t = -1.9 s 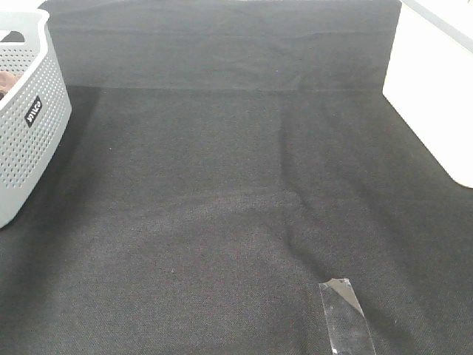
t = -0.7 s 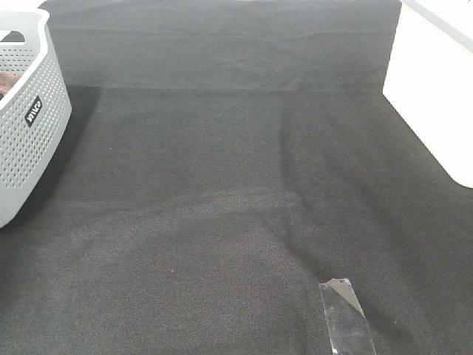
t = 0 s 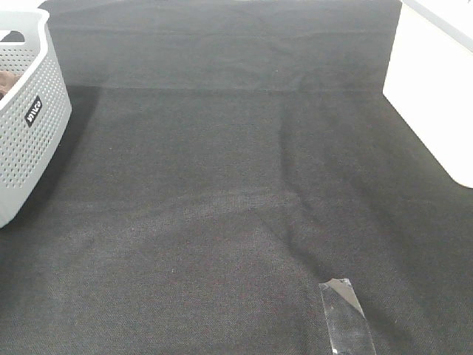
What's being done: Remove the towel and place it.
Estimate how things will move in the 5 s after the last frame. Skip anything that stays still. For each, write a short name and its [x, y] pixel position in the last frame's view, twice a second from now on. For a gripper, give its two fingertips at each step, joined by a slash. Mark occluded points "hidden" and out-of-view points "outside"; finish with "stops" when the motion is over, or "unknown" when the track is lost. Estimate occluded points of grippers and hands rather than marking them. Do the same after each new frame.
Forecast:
brown towel: [7, 81] [7, 82] [42, 74] [80, 66] [124, 87] [127, 82] [131, 78] [138, 74] [142, 75] [154, 68] [179, 67]
right gripper: outside outside outside outside [325, 85]/[367, 42] [264, 91]/[296, 56] [203, 98]/[224, 70] [186, 108]/[209, 84] [191, 104]/[201, 94] [205, 89]/[209, 85] outside

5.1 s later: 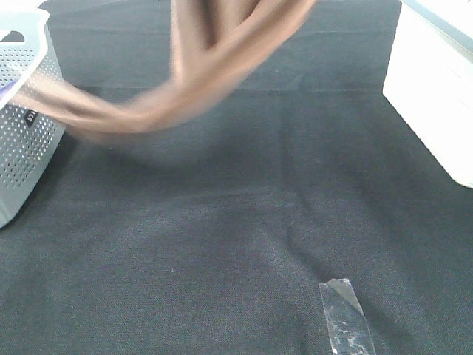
brown towel: [186, 69] [260, 81] [250, 69] [230, 59] [230, 51] [235, 51] [232, 53] [235, 53] [235, 67] [232, 88] [230, 146]
left gripper: outside outside outside outside outside outside outside outside outside [27, 109]/[31, 101] [21, 186]/[26, 177]
right gripper: outside outside outside outside outside outside outside outside outside [433, 72]/[439, 82] [438, 134]/[444, 144]

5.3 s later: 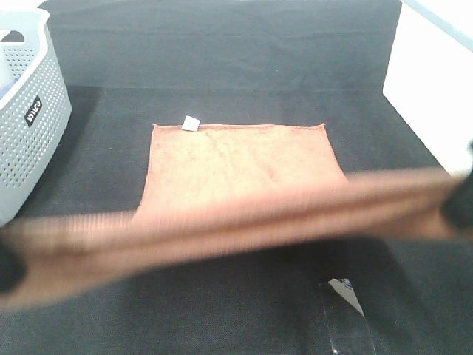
brown towel: [229, 207] [238, 249] [245, 257] stops
left gripper: [15, 283]/[19, 272] outside outside outside outside outside outside [137, 266]/[80, 228] [130, 176]/[75, 159] [143, 148]/[91, 141] [164, 152]/[115, 147]
right gripper: [445, 212]/[451, 222] [433, 293]/[443, 308] outside outside outside outside outside [367, 216]/[424, 226] [355, 137]/[405, 147] [335, 126]/[380, 132] [314, 135]/[357, 138]

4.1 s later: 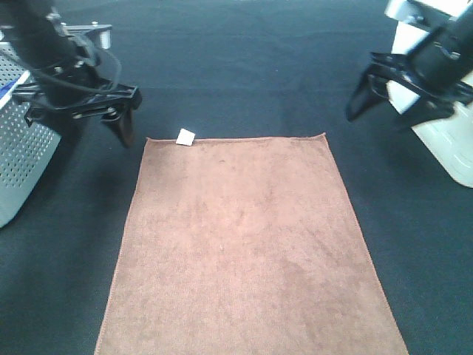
brown towel: [245, 258] [245, 258] [245, 258] [245, 258] [246, 258] [246, 259] [246, 247] [247, 230] [248, 225] [248, 229] [248, 234]
left gripper: [128, 146]/[74, 136] [149, 149]/[98, 143] [169, 153]/[122, 149] [188, 157]/[145, 155] [178, 158]/[152, 157] [169, 159]/[159, 158] [167, 133]/[163, 133] [176, 84]/[172, 84] [183, 70]/[179, 70] [188, 79]/[184, 80] [192, 94]/[188, 95]
right gripper: [350, 119]/[397, 128] [329, 128]/[374, 134] [309, 137]/[351, 140] [290, 146]/[328, 146] [297, 146]/[320, 146] [303, 146]/[312, 146] [304, 111]/[308, 111] [307, 69]/[310, 70] [308, 59]/[312, 60] [306, 68]/[310, 69] [304, 81]/[308, 82]

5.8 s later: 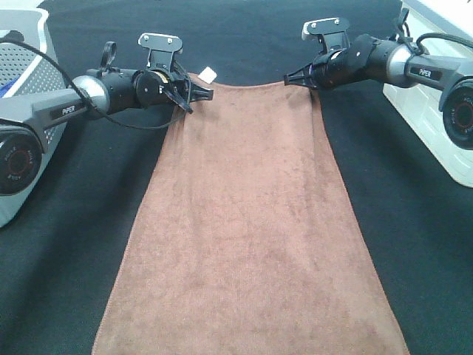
left gripper: [194, 102]/[190, 103] [193, 102]/[189, 103] [188, 105]/[185, 105] [184, 105]/[180, 106] [179, 106]/[176, 106] [176, 104]/[172, 105] [172, 84]/[169, 85] [160, 46]/[117, 42] outside [21, 18]/[15, 16] outside
right gripper: [307, 87]/[311, 89] [309, 85]/[313, 86] [304, 96]/[308, 97] [306, 100]/[310, 100] [308, 102]/[312, 103] [308, 100]/[313, 102] [299, 61]/[312, 65] [321, 14]/[360, 12] outside outside outside

